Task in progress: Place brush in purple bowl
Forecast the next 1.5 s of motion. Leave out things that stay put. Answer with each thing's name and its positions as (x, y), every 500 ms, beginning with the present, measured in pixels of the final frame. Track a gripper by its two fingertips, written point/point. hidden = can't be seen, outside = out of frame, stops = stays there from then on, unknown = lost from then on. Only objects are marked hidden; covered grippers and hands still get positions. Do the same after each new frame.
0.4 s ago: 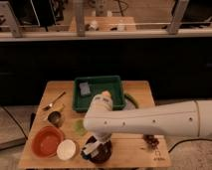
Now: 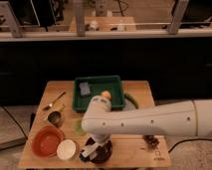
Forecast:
robot's right gripper: (101, 145)/(99, 143) (99, 148)/(98, 147) (100, 151)/(96, 146) (107, 158)/(93, 141)

